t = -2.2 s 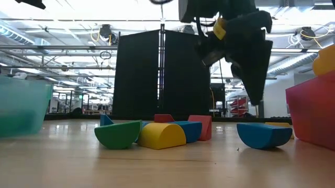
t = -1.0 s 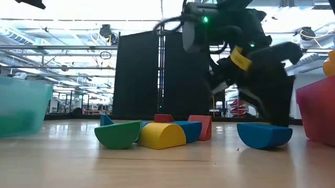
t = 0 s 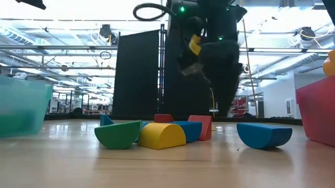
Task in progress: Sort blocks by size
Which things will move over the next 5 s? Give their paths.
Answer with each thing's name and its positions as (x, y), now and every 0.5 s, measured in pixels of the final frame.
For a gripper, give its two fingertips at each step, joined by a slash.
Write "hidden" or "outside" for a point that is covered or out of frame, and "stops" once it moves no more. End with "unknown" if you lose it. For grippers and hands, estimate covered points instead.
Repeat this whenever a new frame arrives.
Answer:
yellow triangular block: (206, 125) (206, 125) (206, 125) (206, 125) (175, 104) hidden hidden hidden (10, 107) stops
robot's right gripper: (225, 119)/(228, 121) (198, 117)/(207, 115) (195, 122)/(208, 121) (199, 132)/(209, 131) (186, 120)/(191, 120) (65, 16)/(71, 26) outside outside (133, 41)/(143, 54) (107, 63)/(112, 73) (95, 105)/(101, 109)

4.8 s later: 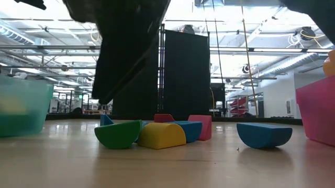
blue triangular block: (114, 128) (114, 128) (111, 128) (85, 82) (29, 37) (4, 36) hidden hidden hidden hidden hidden
robot's right gripper: (96, 98)/(103, 104) (97, 122)/(102, 123) (107, 141)/(109, 140) (83, 95)/(88, 98) (21, 25)/(30, 34) outside outside/(12, 58) (152, 63)/(160, 72) (205, 90)/(198, 93) (219, 122)/(201, 118) (208, 126)/(187, 122)

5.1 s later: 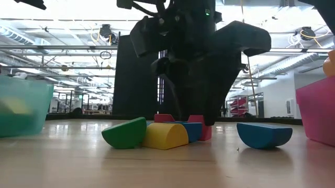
red triangular block: (199, 128) (199, 128) (192, 128) (187, 128) (186, 128) (192, 128) stops
red cube block: (165, 125) (165, 125) (163, 125) (161, 125) (160, 125) (157, 125) stops
green half-cylinder block: (125, 134) (125, 134) (122, 133) (118, 133) stops
yellow half-cylinder block: (165, 136) (165, 136) (162, 137) (158, 138) (150, 140) stops
blue half-cylinder block: (181, 132) (181, 132) (179, 131) (176, 132) (169, 132) stops
robot's right gripper: (208, 126)/(187, 122) (219, 144)/(197, 137) (203, 142)/(200, 141) (202, 135)/(191, 133) (190, 135)/(173, 130) (193, 141)/(178, 136) (186, 137)/(179, 134) (150, 92)/(149, 92) (180, 88)/(170, 91) (200, 119)/(180, 117) (210, 142)/(190, 136)

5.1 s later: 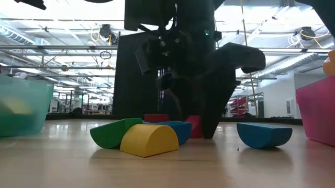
red triangular block: (193, 127) (190, 126) (141, 87) hidden (18, 24) (11, 41) hidden hidden hidden hidden hidden
red cube block: (156, 125) (156, 125) (153, 125) (151, 125) (151, 125) (151, 125) (151, 125) (151, 125) (151, 125) (149, 125) (146, 125)
blue half-cylinder block: (169, 133) (169, 133) (169, 133) (169, 133) (169, 133) (169, 133) (169, 133) (169, 133) (172, 133) (176, 133) (175, 134)
robot's right gripper: (205, 141)/(189, 137) (196, 141)/(188, 138) (166, 109)/(162, 107) outside/(48, 5) (8, 16)/(20, 25) outside/(2, 47) (1, 52)/(26, 72) (144, 92)/(147, 96) (143, 104)/(145, 100) (164, 143)/(161, 133) (138, 136)/(137, 128)

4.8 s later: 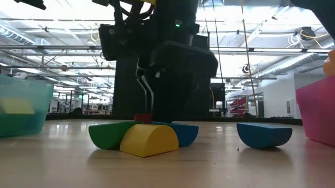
red cube block: (146, 125) (147, 125) (148, 124) (130, 102) (104, 64) (34, 22) (4, 40) (16, 94) (29, 107) stops
robot's right gripper: (153, 139)/(150, 130) (133, 133)/(134, 127) (139, 142)/(141, 138) (133, 129)/(134, 129) (92, 64)/(92, 64) (25, 7)/(25, 7) outside (28, 36)/(43, 57) (134, 76)/(137, 88) (176, 82)/(163, 88) (188, 117)/(166, 116)

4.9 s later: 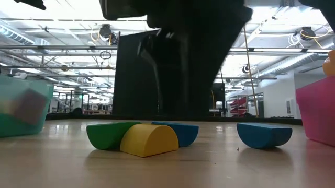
red cube block: (29, 107) (29, 107) (29, 107) (29, 107) (29, 107) (29, 107) (27, 108) (14, 118) stops
blue half-cylinder block: (175, 134) (173, 134) (170, 131) (153, 110) (52, 34) (11, 31) (7, 72) hidden hidden hidden hidden
robot's right gripper: (188, 108)/(168, 110) (186, 148)/(169, 140) (181, 150)/(174, 146) (162, 121)/(159, 120) (48, 50)/(56, 55) outside/(3, 31) outside (69, 40)/(87, 63) (270, 76)/(242, 86) (288, 111)/(251, 111) (290, 135)/(250, 129)

